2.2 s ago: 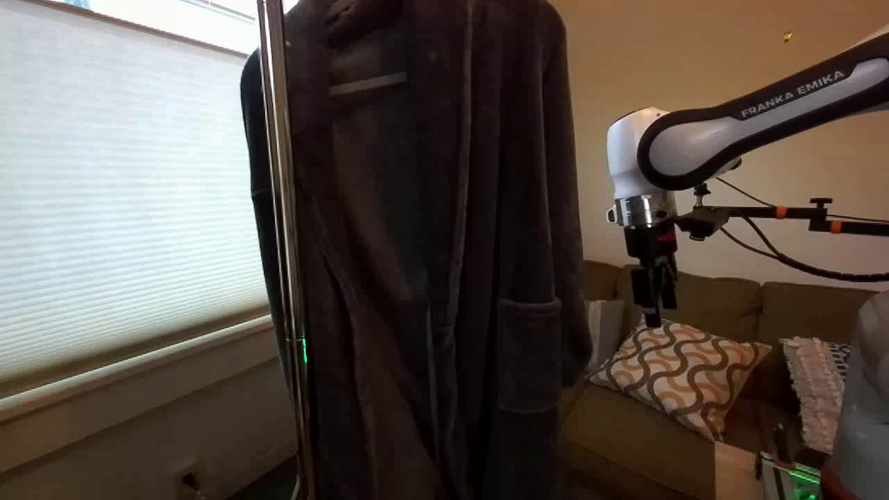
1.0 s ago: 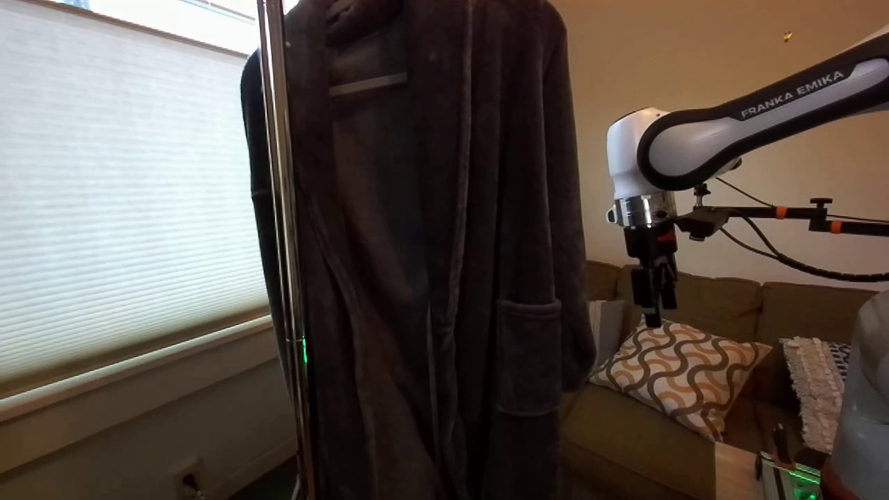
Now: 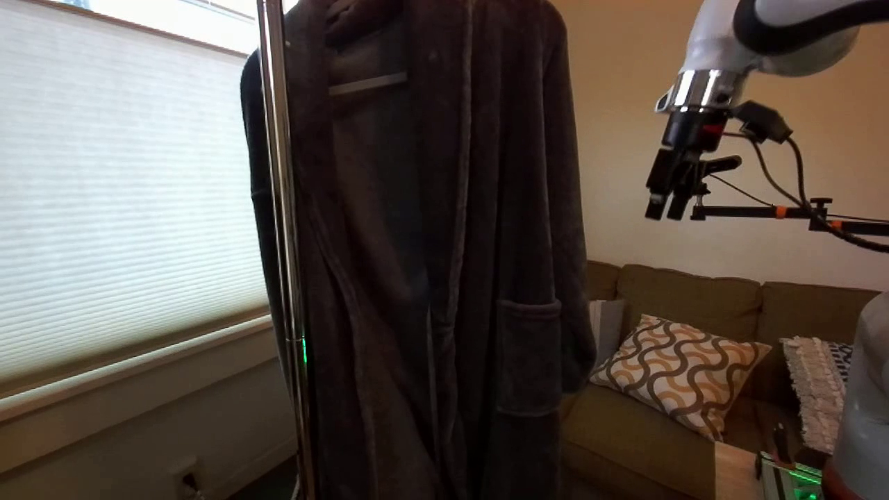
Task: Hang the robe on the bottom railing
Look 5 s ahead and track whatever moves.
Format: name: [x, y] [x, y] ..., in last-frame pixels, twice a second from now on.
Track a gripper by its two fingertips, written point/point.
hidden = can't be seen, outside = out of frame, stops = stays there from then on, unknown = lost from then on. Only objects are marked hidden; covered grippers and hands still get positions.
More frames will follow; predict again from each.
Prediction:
gripper: [671, 222]/[652, 223] [652, 192]/[634, 184] [629, 138]/[631, 121] [621, 117]/[626, 94] [612, 34]/outside outside [510, 22]/outside [524, 24]/outside [526, 14]/outside [526, 14]/outside outside

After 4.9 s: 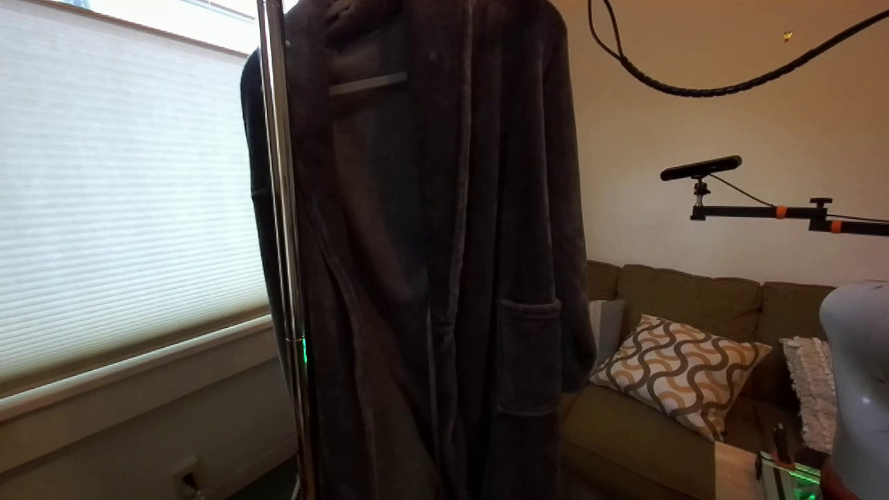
dark gray robe with hanger: [424, 250] [424, 250] [424, 250] [425, 250] [426, 250] [435, 248] [453, 247] [453, 244] [450, 237] [474, 236] [523, 248]
gripper: outside outside outside [485, 18]/[497, 10] [491, 18]/[492, 17] [493, 7]/[495, 5] outside outside outside outside outside

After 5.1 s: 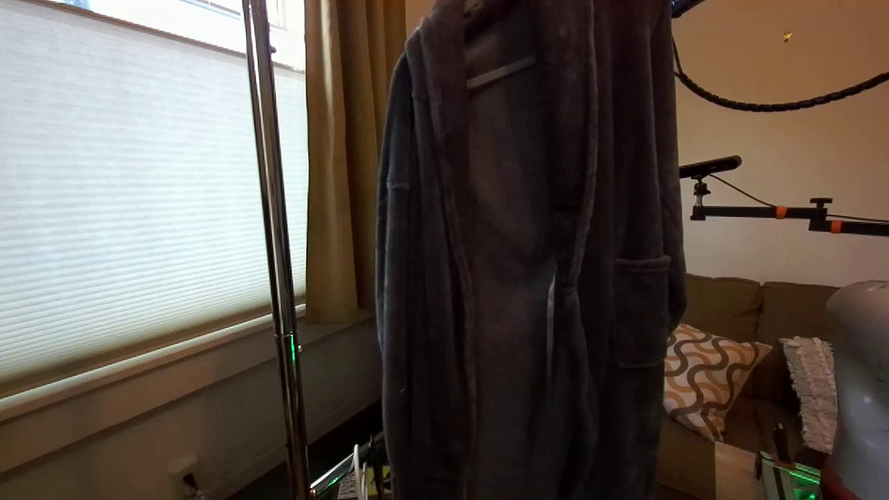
dark gray robe with hanger: [529, 250] [580, 264] [632, 283] [688, 311] [731, 330] [740, 340] [745, 354] [720, 370] [690, 386] [651, 401] [580, 412]
gripper: outside [627, 42]/[629, 41] [647, 92]/[648, 91] [705, 154]/[706, 154] [771, 207]/[772, 207] [770, 213]/[772, 213] [771, 235]/[773, 236] [750, 288]/[750, 289] [712, 327]/[711, 329] [626, 317]/[623, 317] [563, 333]/[561, 333]

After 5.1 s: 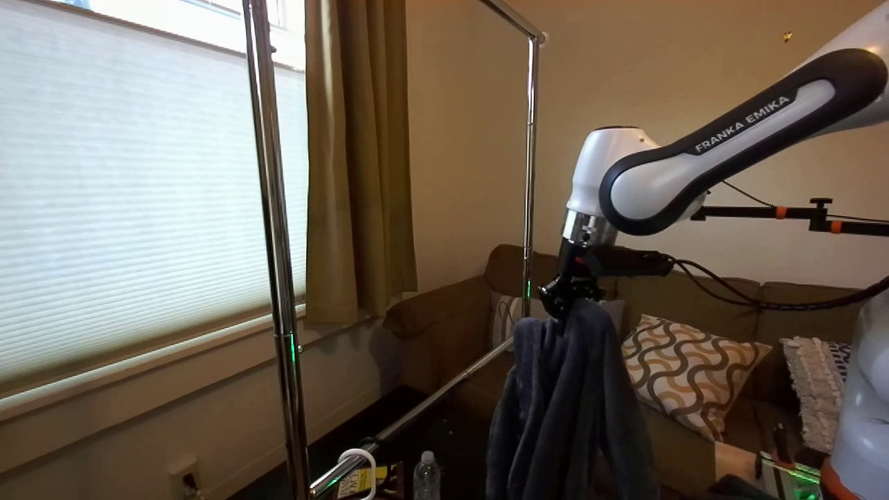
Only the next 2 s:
dark gray robe with hanger: [571, 414] [559, 419] [541, 424] [540, 427] [542, 433]
gripper: [563, 334]/[560, 335] [551, 344]/[549, 344] [529, 349]/[526, 349] [543, 347]/[541, 347] [556, 349]/[546, 354]

